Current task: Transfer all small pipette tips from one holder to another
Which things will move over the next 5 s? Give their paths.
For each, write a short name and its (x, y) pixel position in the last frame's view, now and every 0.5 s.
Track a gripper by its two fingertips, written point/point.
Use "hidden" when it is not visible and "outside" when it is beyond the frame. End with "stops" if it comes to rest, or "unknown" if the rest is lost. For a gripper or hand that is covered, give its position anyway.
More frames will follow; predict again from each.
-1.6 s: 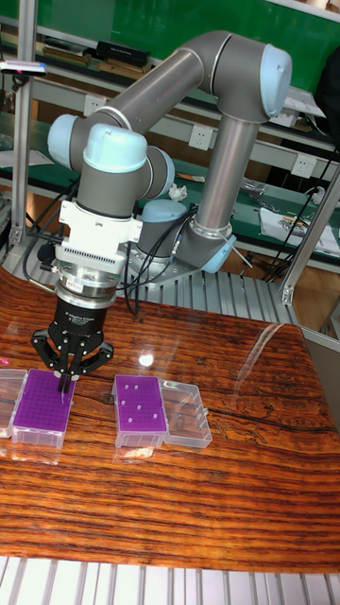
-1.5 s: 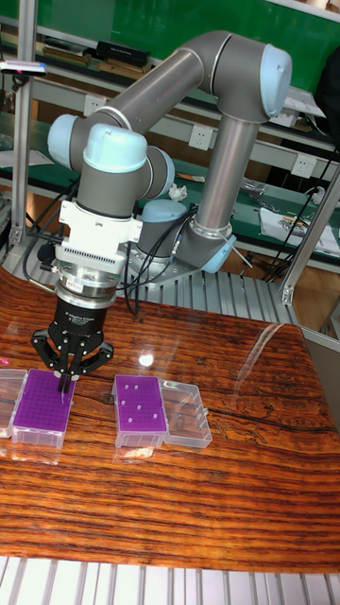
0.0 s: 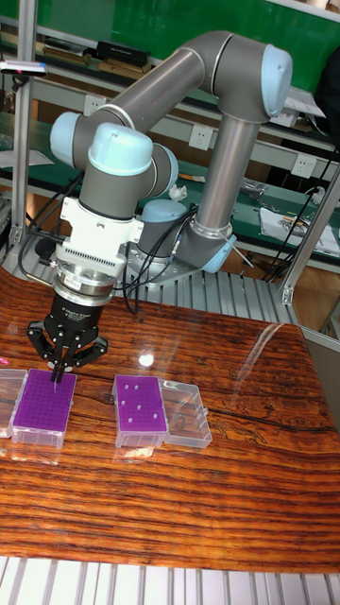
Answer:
black two-finger gripper: (53, 381)/(59, 382) (54, 383)/(60, 384) (54, 385)/(60, 386) (53, 387)/(59, 388) (52, 389)/(58, 391) stops

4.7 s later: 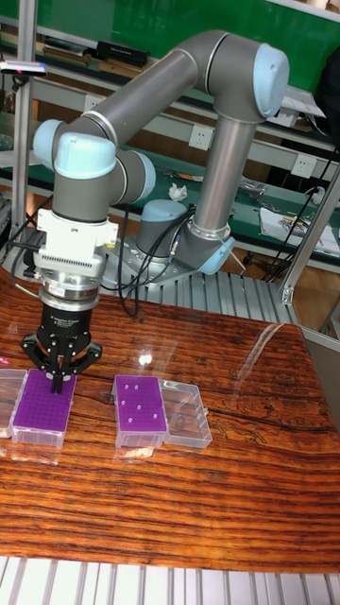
black two-finger gripper: (53, 392)/(59, 393) (52, 388)/(60, 390) (51, 385)/(60, 386) (50, 381)/(61, 382) (57, 371)/(66, 372) (69, 367)/(77, 368) (89, 372)/(97, 374) (110, 378)/(116, 379) (119, 382)/(126, 384) (122, 388)/(131, 389) (122, 389)/(131, 391)

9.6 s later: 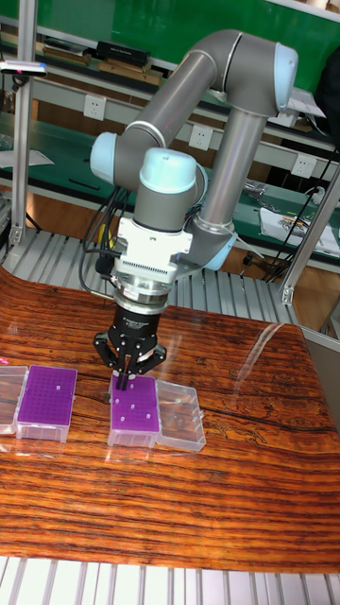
small clear pipette tip: (121, 387) (119, 386) (117, 385) (115, 384) (110, 379) (105, 374) (98, 371) (79, 371) (62, 371) (53, 372) (45, 372)
black two-finger gripper: (118, 389)/(124, 390) (116, 387)/(122, 388) (114, 384)/(120, 386) (112, 383)/(118, 385) (107, 377)/(113, 379) (102, 371)/(108, 373) (95, 368)/(101, 370) (76, 368)/(82, 370) (58, 368)/(65, 370) (50, 368)/(57, 370) (42, 369)/(49, 370)

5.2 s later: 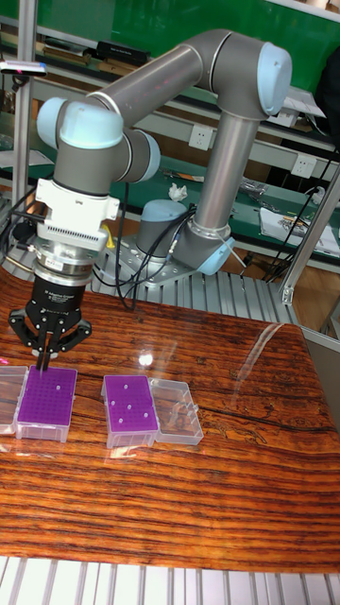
small clear pipette tip: (58, 389) (58, 389) (58, 389) (59, 390) (60, 392) (62, 392) (67, 390) stops
small clear pipette tip: (41, 373) (42, 376) (43, 379) (45, 380) (46, 382) (48, 382) (53, 383) stops
black two-finger gripper: (38, 369)/(45, 370) (39, 373)/(46, 374) (40, 376)/(47, 377) (41, 378)/(48, 379) (43, 380)/(49, 381) (45, 381)/(53, 382) (50, 379)/(60, 380) (53, 378)/(64, 378) (55, 376)/(66, 377) (68, 379)/(79, 380) (86, 383)/(96, 384)

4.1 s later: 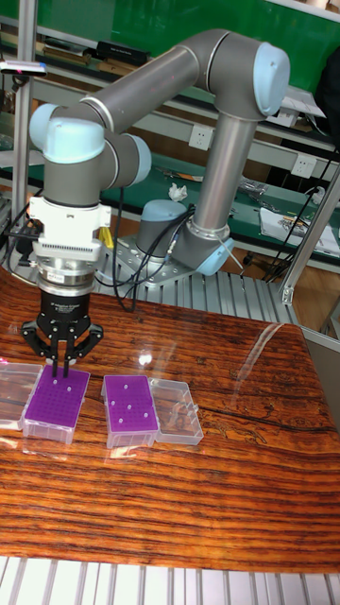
black two-finger gripper: (55, 376)/(66, 377) (72, 380)/(83, 381) (89, 383)/(100, 385) (106, 387)/(117, 389) (112, 389)/(122, 390) (118, 391)/(128, 392) (123, 392)/(133, 394) (122, 391)/(133, 392) stops

